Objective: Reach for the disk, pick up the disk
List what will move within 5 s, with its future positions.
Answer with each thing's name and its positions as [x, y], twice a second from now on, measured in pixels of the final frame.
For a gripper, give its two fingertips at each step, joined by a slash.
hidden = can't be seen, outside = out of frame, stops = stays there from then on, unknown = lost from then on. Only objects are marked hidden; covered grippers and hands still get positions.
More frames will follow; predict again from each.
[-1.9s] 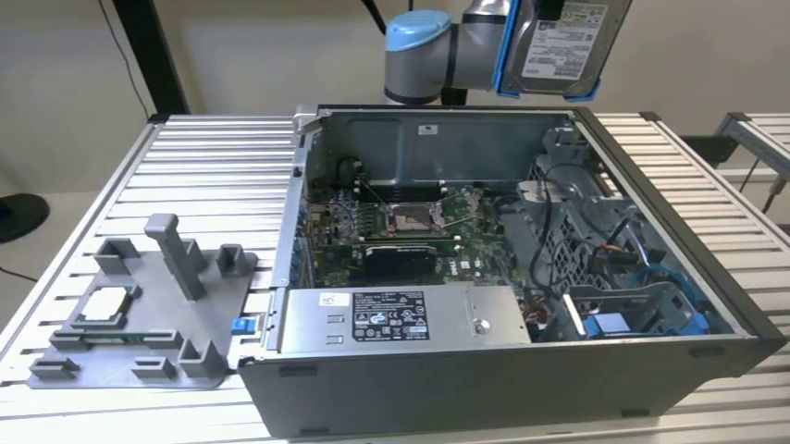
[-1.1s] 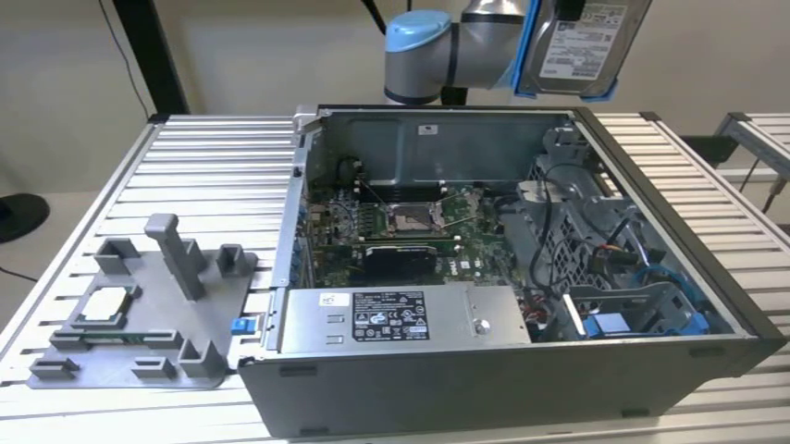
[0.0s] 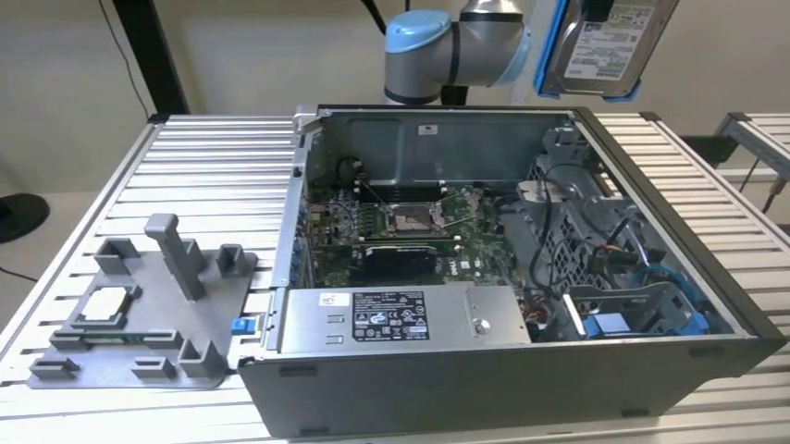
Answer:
hard disk in blue caddy: [612, 26] [615, 26] [617, 26] [620, 26] [623, 26] [628, 27] [633, 28] [638, 29] [644, 31] [647, 32] [651, 32]
robot gripper: [595, 20]/[590, 10] [598, 20]/[593, 10] [601, 20]/[596, 10] [604, 20]/[599, 10] [607, 20]/[602, 10] [612, 21]/[606, 11] [616, 22]/[611, 12] [621, 23]/[615, 13] [626, 25]/[620, 15] stops

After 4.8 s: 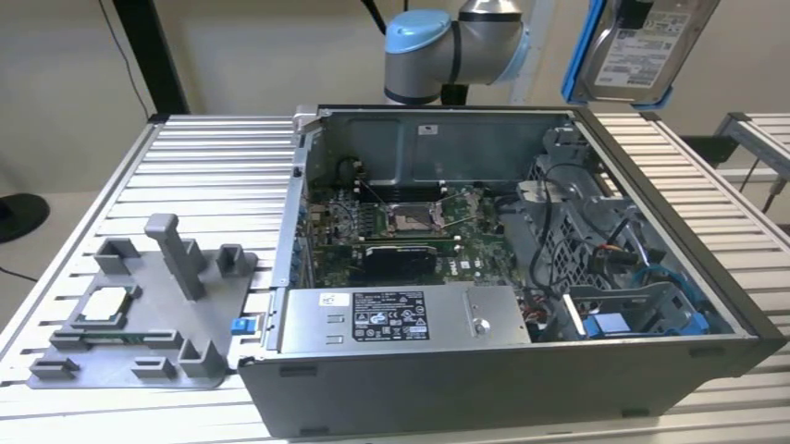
hard disk in blue caddy: [649, 32] [653, 33] [656, 34] [659, 35] [664, 36] [668, 38] [673, 39] [677, 40] [682, 42] [686, 43] [690, 44]
robot gripper: [631, 26]/[625, 16] [634, 28]/[628, 17] [638, 29]/[631, 18] [641, 30]/[634, 19] [645, 31]/[639, 20] [650, 33]/[643, 22] [654, 34]/[647, 23] [659, 35]/[651, 24] [663, 37]/[656, 26] [668, 38]/[660, 27] [671, 39]/[664, 28]

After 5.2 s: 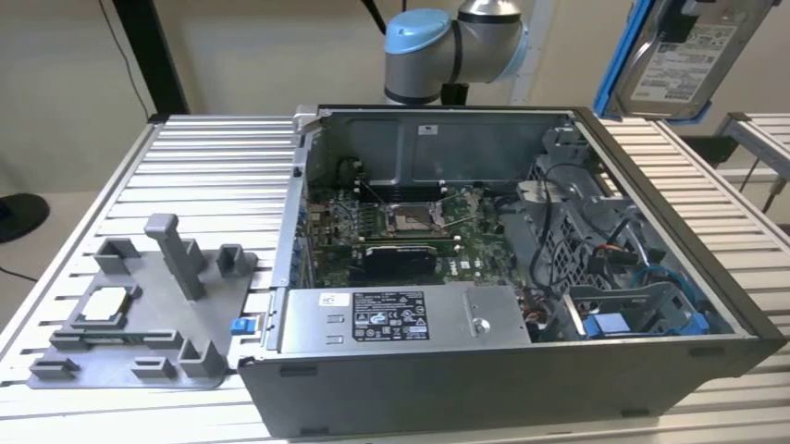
hard disk in blue caddy: [691, 44] [696, 46] [701, 48] [707, 50] [712, 53] [718, 56] [725, 59] [734, 64] [746, 72] [757, 80] [762, 88]
robot gripper: [673, 39]/[665, 28] [677, 42]/[669, 30] [682, 44]/[674, 32] [688, 47]/[680, 34] [694, 50]/[685, 37] [700, 53]/[691, 40] [705, 57]/[696, 43] [715, 64]/[705, 49] [726, 72]/[716, 57] [738, 82]/[727, 66] [743, 91]/[732, 74]

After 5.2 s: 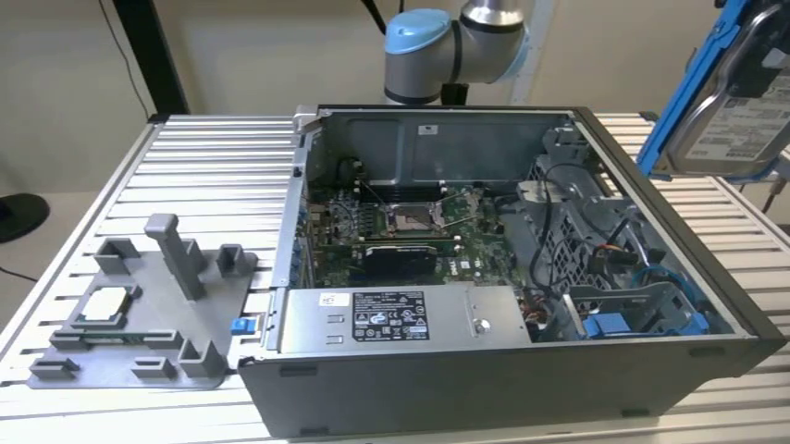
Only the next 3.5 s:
hard disk in blue caddy: [764, 91] [767, 100] [766, 108] [764, 115] [758, 125] [748, 133] [741, 139] [736, 143]
robot gripper: [746, 95]/[734, 78] [749, 106]/[737, 88] [749, 117]/[738, 98] [746, 127]/[734, 107] [741, 141]/[729, 120] [732, 153]/[721, 131] [725, 161]/[714, 138] [720, 165]/[709, 143]

